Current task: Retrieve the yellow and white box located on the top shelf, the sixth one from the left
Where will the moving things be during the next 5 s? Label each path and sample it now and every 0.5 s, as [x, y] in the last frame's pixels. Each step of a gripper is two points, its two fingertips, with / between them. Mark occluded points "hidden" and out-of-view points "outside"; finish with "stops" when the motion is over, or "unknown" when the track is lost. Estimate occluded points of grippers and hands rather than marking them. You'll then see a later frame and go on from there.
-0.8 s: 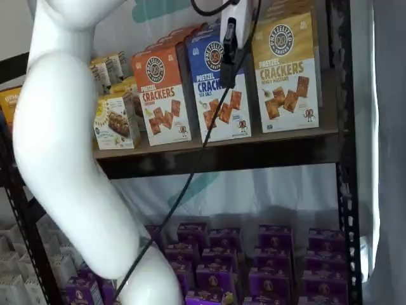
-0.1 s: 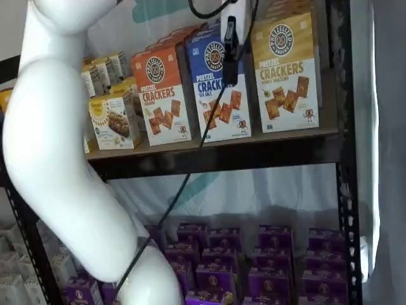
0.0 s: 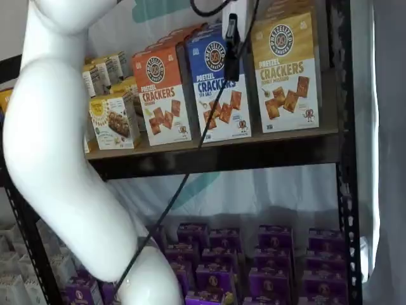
gripper: [231, 77]/[239, 55] [231, 51]/[242, 22] [241, 40]/[250, 7] [252, 37]/[259, 6] [258, 39]/[264, 8] [265, 42]/[269, 13] [268, 46]/[271, 19] [270, 45]/[273, 20] [271, 47]/[273, 27] [271, 48]/[273, 29] [271, 47]/[273, 30]

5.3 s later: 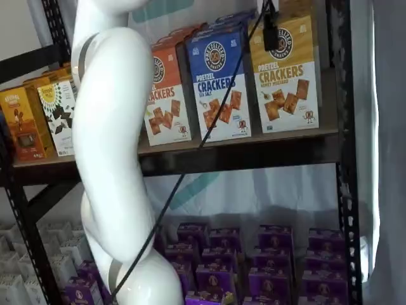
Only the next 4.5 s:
yellow and white pretzel crackers box: [285, 75] [285, 75] [285, 76] [285, 75] [281, 75] [273, 75] [269, 80] [258, 96] [239, 114] [218, 131]
gripper: [271, 47]/[273, 29] [272, 47]/[273, 29] [272, 46]/[273, 30] [272, 45]/[274, 31] [269, 43]/[271, 29] [258, 42]/[260, 27] [254, 47]/[257, 31] [243, 63]/[247, 47] [219, 87]/[225, 72] [199, 103]/[207, 88]

